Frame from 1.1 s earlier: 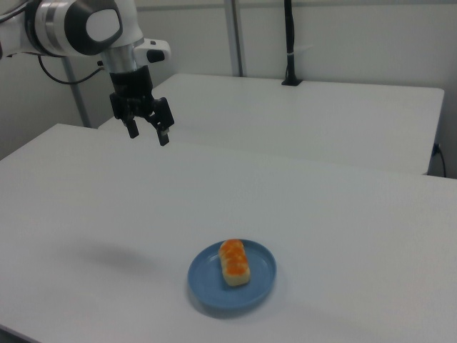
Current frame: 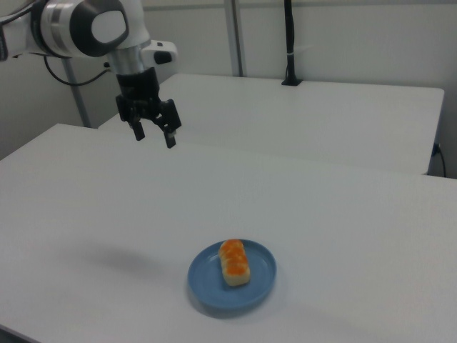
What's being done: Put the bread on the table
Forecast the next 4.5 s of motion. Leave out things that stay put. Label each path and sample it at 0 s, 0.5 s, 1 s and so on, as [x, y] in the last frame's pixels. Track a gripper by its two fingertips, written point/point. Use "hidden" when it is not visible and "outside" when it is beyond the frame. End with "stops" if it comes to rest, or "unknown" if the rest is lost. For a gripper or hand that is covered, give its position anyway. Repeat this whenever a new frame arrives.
bread roll: [234, 262] [234, 262] [234, 262] [234, 259] [233, 253] [202, 212] [158, 167] [132, 192] [107, 217] [87, 222]
gripper: [174, 146]/[145, 140] [235, 176]/[199, 169] [243, 220]/[205, 223] [250, 253]/[213, 259] [246, 267]/[226, 271] [228, 199]/[211, 200] [153, 170]/[138, 169] [123, 191]/[107, 188] [130, 211]/[103, 207] [132, 167]/[104, 163]

